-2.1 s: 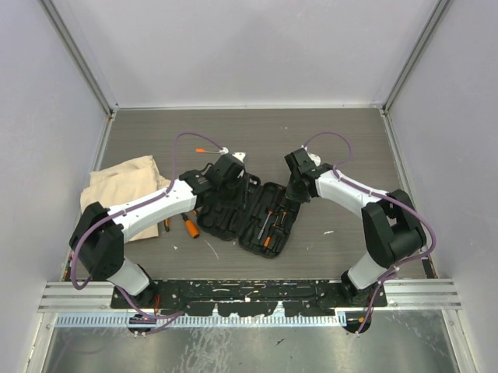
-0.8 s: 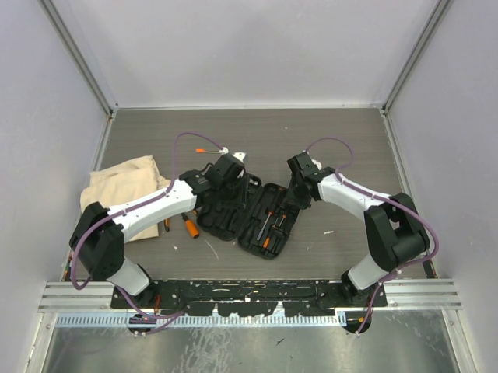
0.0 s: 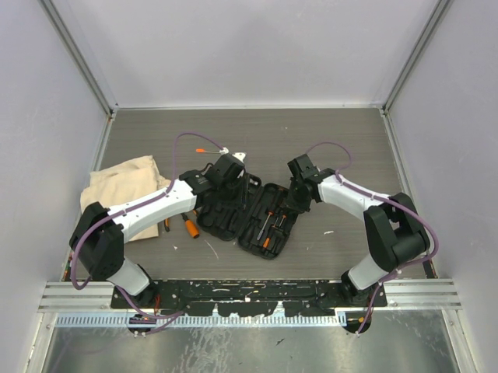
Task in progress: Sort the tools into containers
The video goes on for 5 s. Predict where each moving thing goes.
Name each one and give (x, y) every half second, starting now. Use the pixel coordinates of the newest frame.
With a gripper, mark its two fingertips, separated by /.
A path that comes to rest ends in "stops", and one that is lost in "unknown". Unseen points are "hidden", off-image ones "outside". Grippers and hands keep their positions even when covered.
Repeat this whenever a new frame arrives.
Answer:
small orange screwdriver: (286, 208) (285, 205) (277, 205) (268, 215) (272, 235) hidden (275, 235) (279, 237) stops
robot's left gripper: (241, 205)/(249, 206) (241, 205)/(249, 206) (230, 193)/(240, 193) (203, 183)/(214, 183) (204, 188)/(215, 188) (205, 192)/(216, 192) (209, 195)/(219, 195) (224, 201)/(233, 202) (244, 219)/(253, 221) (256, 235)/(265, 238) (260, 237)/(268, 241)
robot's right gripper: (285, 211)/(288, 212) (287, 203)/(290, 204) (279, 203)/(282, 203) (267, 211)/(268, 208) (279, 232)/(278, 230) (283, 236)/(280, 233) (283, 235)/(274, 222) (266, 212)/(278, 201) (283, 208)/(291, 210) (279, 230)/(285, 232) (279, 234)/(284, 236)

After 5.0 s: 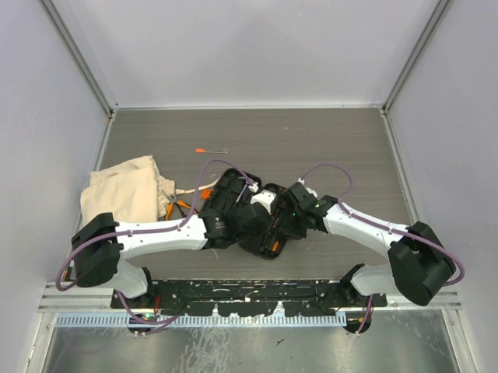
black tool case: (249, 213) (250, 212) (251, 212) (251, 212) (250, 211) (250, 210) (250, 210) (251, 210) (251, 209) (261, 204) (271, 202)
small orange screwdriver: (279, 237) (279, 235) (281, 235) (282, 235) hidden hidden hidden (281, 232) (281, 232) (296, 219) (308, 209)
robot's left gripper: (260, 238)/(268, 242) (265, 239)/(272, 242) (266, 237)/(272, 240) (270, 237)/(276, 240) (277, 246)/(282, 248) (272, 241)/(277, 243) (237, 210)/(244, 211) (228, 223)/(233, 224) (229, 223)/(235, 224) (223, 191)/(233, 191) (204, 196)/(215, 197)
robot's right gripper: (279, 234)/(284, 236) (279, 233)/(283, 234) (279, 229)/(285, 231) (282, 230)/(285, 231) (282, 229)/(284, 229) (282, 228)/(283, 229) (283, 227)/(284, 227) (283, 230)/(283, 230) (283, 230)/(284, 230) (297, 215)/(298, 215) (310, 203)/(316, 203)

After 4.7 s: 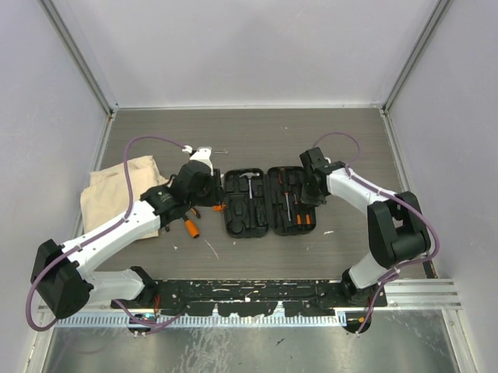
orange-handled pliers: (177, 208) (177, 208) (177, 208) (177, 208) (178, 208) (178, 207) (178, 207) (178, 206) (179, 197) (201, 188) (243, 195)
robot's left gripper: (214, 193)/(224, 194) (196, 198)/(209, 197) (179, 205)/(194, 203) (173, 215)/(188, 212) (176, 216)/(190, 213) (175, 213)/(189, 209) (162, 213)/(175, 209) (167, 220)/(176, 218) (168, 213)/(171, 212) (192, 202)/(195, 202) (232, 208)/(235, 208)
robot's right gripper: (307, 206)/(308, 206) (307, 193)/(315, 194) (308, 194)/(317, 196) (304, 198)/(313, 200) (302, 201)/(312, 203) (302, 201)/(311, 204) (300, 203)/(309, 205) (299, 203)/(308, 206) (299, 203)/(308, 206) (297, 198)/(304, 200) (279, 202)/(285, 204)

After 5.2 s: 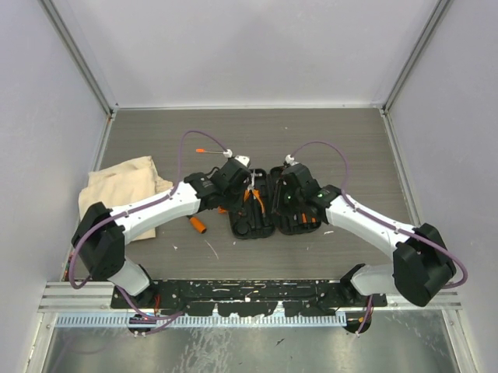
robot's left gripper: (239, 206)/(242, 207) (241, 208)/(243, 209) (238, 208)/(241, 209) (236, 209)/(239, 210) (237, 210)/(240, 210) (234, 207)/(237, 207) (236, 205)/(238, 205) (234, 204)/(241, 204) (232, 188)/(240, 188) (209, 197)/(215, 196) (213, 205)/(217, 205)
robot's right gripper: (268, 209)/(273, 210) (262, 212)/(268, 213) (262, 209)/(268, 210) (253, 212)/(259, 213) (274, 206)/(282, 208) (278, 210)/(286, 212) (279, 211)/(286, 213) (278, 213)/(286, 215) (269, 210)/(277, 211) (251, 198)/(255, 198) (245, 194)/(249, 194)

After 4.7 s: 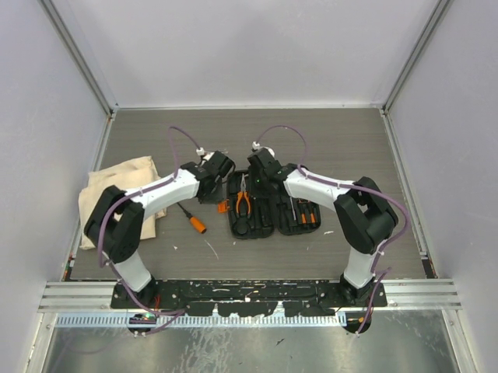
robot's left gripper: (210, 201)/(215, 201) (215, 203)/(220, 203) (218, 204)/(222, 204) (220, 191)/(225, 191) (230, 197)/(234, 197) (234, 202)/(236, 202) (235, 193)/(238, 193) stops
robot's right gripper: (248, 195)/(252, 195) (244, 194)/(247, 194) (239, 198)/(243, 198) (244, 199)/(248, 199) (246, 205)/(249, 205) stops

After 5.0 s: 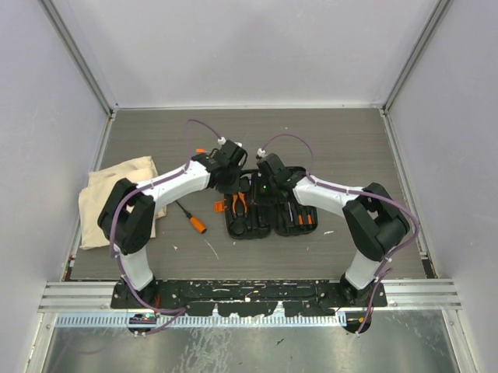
large orange-handled screwdriver: (191, 217) (191, 217) (191, 217) (191, 217) (191, 217) (190, 217) (189, 217) (199, 217) (225, 217) (249, 215) (255, 213)
robot's left gripper: (234, 192)/(236, 192) (204, 173)/(213, 173) (173, 207)/(184, 203) (178, 213)/(188, 209) (179, 211)/(187, 208) (179, 205)/(183, 203) (182, 203)/(182, 203) (195, 198)/(196, 197) (224, 193)/(224, 192) (251, 192)/(251, 192) (255, 188)/(256, 188)
robot's right gripper: (247, 203)/(250, 203) (253, 187)/(262, 188) (266, 199)/(276, 200) (267, 203)/(277, 204) (267, 204)/(276, 205) (267, 204)/(276, 205) (267, 203)/(276, 205) (262, 204)/(274, 205) (254, 206)/(266, 205) (248, 210)/(259, 209) (250, 214)/(255, 214)

